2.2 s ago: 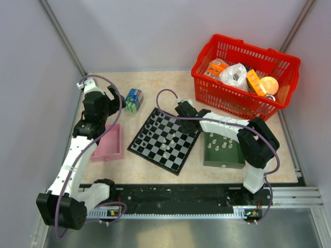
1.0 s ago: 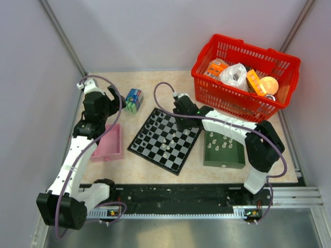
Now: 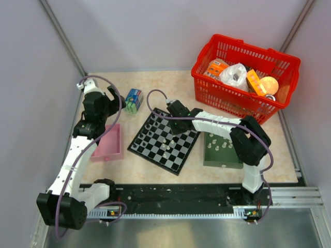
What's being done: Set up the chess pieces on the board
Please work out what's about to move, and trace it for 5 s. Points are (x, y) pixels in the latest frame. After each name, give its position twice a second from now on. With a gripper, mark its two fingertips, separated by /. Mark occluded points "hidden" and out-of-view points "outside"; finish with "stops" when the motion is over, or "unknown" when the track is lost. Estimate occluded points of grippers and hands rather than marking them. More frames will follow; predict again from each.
white chess pawn: (174, 135) (174, 135) hidden hidden hidden hidden hidden (184, 137) hidden hidden hidden
robot's right gripper: (173, 133)/(176, 132) (173, 134)/(175, 133) (175, 133)/(175, 133) (181, 134)/(182, 134) (182, 134)/(183, 134) (182, 134)/(183, 134) (183, 136)/(184, 135) (180, 135)/(184, 134) (174, 132)/(179, 130) (170, 141)/(175, 139) (172, 140)/(174, 140)

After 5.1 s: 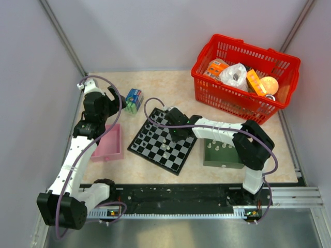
robot's right gripper: (173, 139)/(174, 139) (179, 140)/(180, 140) (180, 140)/(181, 140) (179, 141)/(182, 140) (170, 136)/(174, 135) (165, 145)/(169, 143) (165, 145)/(169, 144) (166, 146)/(168, 145) (166, 147)/(169, 145) (168, 146)/(168, 146) (175, 147)/(176, 147)

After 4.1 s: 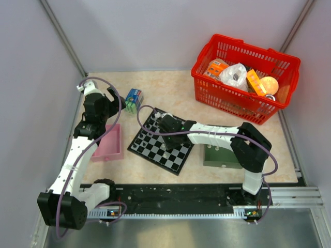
robot's right gripper: (167, 147)/(169, 146) (169, 146)/(170, 146) (176, 146)/(177, 146) (177, 144)/(178, 144) (178, 145)/(179, 145) (177, 145)/(179, 144) (167, 138)/(171, 137) (163, 139)/(167, 138) (163, 140)/(166, 138) (164, 139)/(165, 138) (170, 139)/(171, 139)

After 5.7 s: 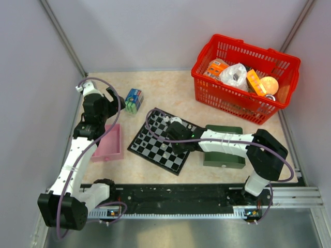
robot's right gripper: (174, 151)/(175, 150) (174, 151)/(176, 150) (171, 149)/(175, 148) (163, 143)/(167, 142) (160, 145)/(164, 143) (163, 146)/(164, 145) (165, 144)/(166, 143) (171, 153)/(172, 152) (171, 155)/(172, 154) stops

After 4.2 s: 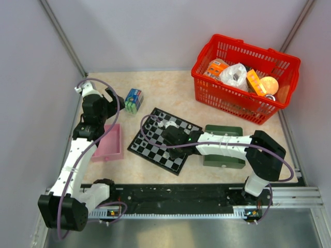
robot's right gripper: (171, 155)/(172, 155) (172, 156)/(172, 156) (172, 157)/(173, 157) (170, 157)/(173, 156) (163, 150)/(167, 147) (162, 154)/(165, 152) (163, 155)/(165, 154) stops

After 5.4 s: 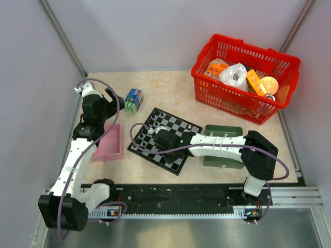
robot's left gripper: (106, 108)/(121, 99) (106, 108)/(121, 99) (106, 108)/(121, 99) (106, 108)/(121, 99) (106, 108)/(121, 99) (106, 108)/(120, 99) (102, 108)/(117, 99) (104, 108)/(119, 99) (101, 106)/(116, 97) stops
robot's right gripper: (167, 160)/(168, 160) (168, 161)/(169, 161) (168, 162)/(169, 161) (167, 162)/(170, 159) (171, 139)/(182, 134) (197, 125)/(215, 123) (213, 125)/(226, 126) (223, 129)/(229, 131) (223, 131)/(228, 132) (230, 135)/(235, 137) (229, 137)/(232, 138)

